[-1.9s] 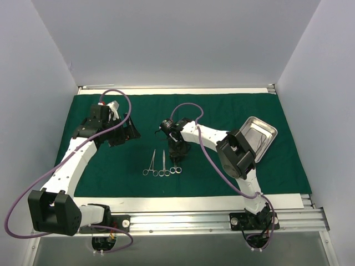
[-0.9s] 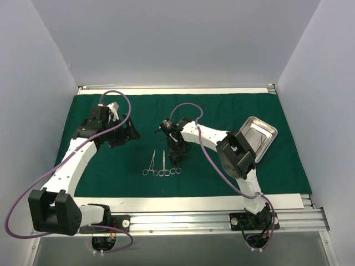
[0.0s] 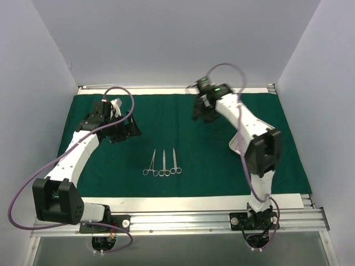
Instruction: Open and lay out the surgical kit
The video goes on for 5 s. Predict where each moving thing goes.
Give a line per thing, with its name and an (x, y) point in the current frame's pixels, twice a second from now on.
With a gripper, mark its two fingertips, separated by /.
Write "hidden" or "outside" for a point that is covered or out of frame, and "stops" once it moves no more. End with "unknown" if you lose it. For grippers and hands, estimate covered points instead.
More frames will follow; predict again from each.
short steel tweezers: hidden hidden (260, 142) (260, 142) (261, 142) (264, 140) (238, 125) (207, 139) (188, 158) (187, 156) (188, 152)
left gripper: (141, 134)/(124, 140) (142, 133)/(126, 138) (143, 132)/(126, 136) (141, 131)/(125, 136) (141, 132)/(125, 136) (141, 132)/(125, 137) (147, 132)/(133, 139) (161, 130)/(151, 136) (177, 133)/(169, 139) (183, 143)/(178, 146) (183, 144)/(181, 145)
right gripper: (195, 119)/(209, 121) (232, 125)/(244, 128) (254, 130)/(265, 135) (257, 136)/(265, 139) (259, 136)/(265, 138) (264, 137)/(267, 138) (237, 124)/(239, 125) (205, 139)/(207, 140) (187, 157)/(189, 159) (185, 155)/(187, 157) (185, 149)/(188, 152)

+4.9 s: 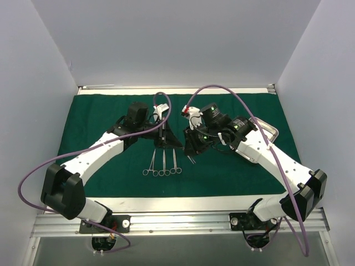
short steel tweezers: (188, 155) (185, 134) (181, 113) (178, 104) (176, 104) (180, 106) (188, 117) (189, 143) (187, 158) stops
left gripper: (183, 146)/(181, 147) (182, 129)/(181, 130) (182, 111)/(180, 113) (179, 103)/(178, 105) (176, 103)/(175, 105) (171, 108)/(166, 113) (158, 117)/(145, 127) (145, 129)/(130, 136) (137, 130)/(120, 138) (128, 131)/(110, 137) (125, 132)/(107, 138)
right gripper: (185, 153)/(188, 155) (184, 129)/(187, 136) (183, 105)/(186, 118) (179, 96)/(182, 110) (174, 100)/(176, 109) (177, 104)/(178, 106) (185, 114)/(187, 115) (188, 141)/(190, 141) (185, 155)/(188, 155) (183, 157)/(186, 157) (184, 158)/(187, 158)

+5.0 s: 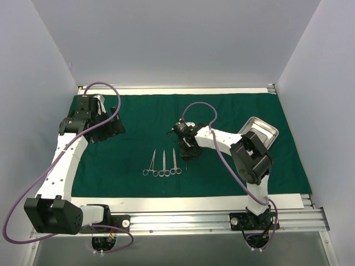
long steel tweezers: (264, 146) hidden hidden (264, 146) (264, 146) (263, 146) (258, 145) (231, 141) (203, 137) (180, 133) (179, 132)
left gripper: (125, 132)/(107, 139) (125, 133)/(107, 139) (125, 133)/(107, 140) (131, 136)/(114, 141) (134, 138)/(118, 143) (135, 138)/(119, 143) (137, 135)/(122, 141) (149, 130)/(137, 137) (161, 125)/(152, 133) (172, 120)/(165, 129) (173, 120)/(167, 131)
right gripper: (184, 158)/(187, 158) (182, 148)/(191, 148) (180, 137)/(194, 138) (237, 125)/(249, 128) (250, 138)/(261, 143) (252, 145)/(259, 149) (251, 146)/(255, 149) (226, 144)/(230, 146) (202, 141)/(204, 143) (181, 138)/(183, 140) (182, 137)/(184, 139)

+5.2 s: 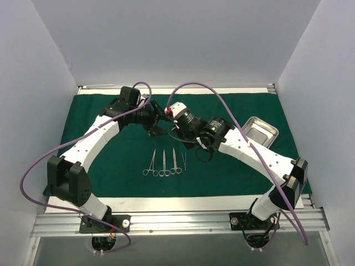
long steel tweezers: (179, 132) (178, 131) (177, 130) (178, 125) (183, 116) (187, 111) (183, 111) (179, 111) (176, 112) (185, 116) (196, 129)
left gripper: (174, 120)/(168, 132) (173, 120)/(171, 131) (175, 125)/(174, 127) (176, 120)/(175, 122) (180, 110)/(179, 112) (185, 104)/(183, 106) (183, 107)/(181, 108) (181, 108)/(179, 111) (179, 110)/(177, 113) (169, 115)/(163, 123) (152, 126)/(140, 136)
right gripper: (182, 136)/(184, 138) (181, 137)/(184, 139) (181, 136)/(183, 137) (181, 127)/(187, 134) (187, 110)/(193, 122) (191, 94)/(196, 111) (186, 98)/(189, 112) (181, 102)/(183, 114) (177, 107)/(177, 113) (183, 116)/(185, 117) (194, 130)/(196, 131)

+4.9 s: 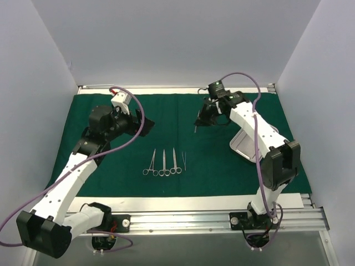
long steel tweezers: (197, 121) (192, 152) (192, 157) stops
slim steel tweezers: hidden hidden (267, 142) (267, 142) hidden (267, 142) (267, 142) (267, 142) (267, 141) (265, 139) (251, 128)
left gripper: (155, 122)/(143, 135) (145, 136)/(129, 140) (144, 138)/(127, 142) (144, 138)/(127, 142) (144, 137)/(126, 142) (147, 138)/(130, 143) (148, 141)/(132, 145) (147, 141)/(131, 146) (146, 140)/(131, 146) (146, 139)/(131, 145) (150, 135)/(137, 140)
right gripper: (195, 123)/(197, 124) (191, 154)/(194, 154) (191, 159)/(194, 159) (189, 160)/(194, 160) (189, 144)/(200, 146) (238, 117)/(250, 122) (256, 125)/(268, 129) (260, 134)/(268, 138) (264, 137)/(269, 140) (264, 137)/(266, 138) (250, 126)/(252, 128)

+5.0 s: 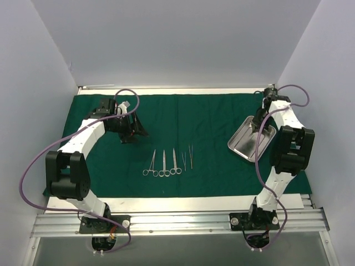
slim steel tweezers: (253, 129) (224, 120) (201, 114) (196, 113) (191, 113) (181, 113) (166, 125) (172, 145) (174, 155) (174, 159) (176, 149)
left gripper: (149, 135)/(135, 141) (169, 133)/(154, 134) (190, 131)/(178, 135) (194, 120)/(186, 131) (188, 124)/(184, 128) (183, 124)/(180, 125) (172, 136)/(171, 137) (177, 154)/(175, 156) (174, 169)/(173, 171) (174, 171)/(172, 172) (166, 147)/(154, 158)
right gripper: (252, 127)/(254, 129) (224, 119)/(226, 121) (200, 114)/(202, 116) (195, 114)/(196, 116) (191, 113)/(194, 115) (192, 110)/(203, 115) (196, 122)/(208, 133) (180, 139)/(195, 153) (182, 153)/(192, 163) (180, 156)/(183, 159) (183, 152)/(185, 154)

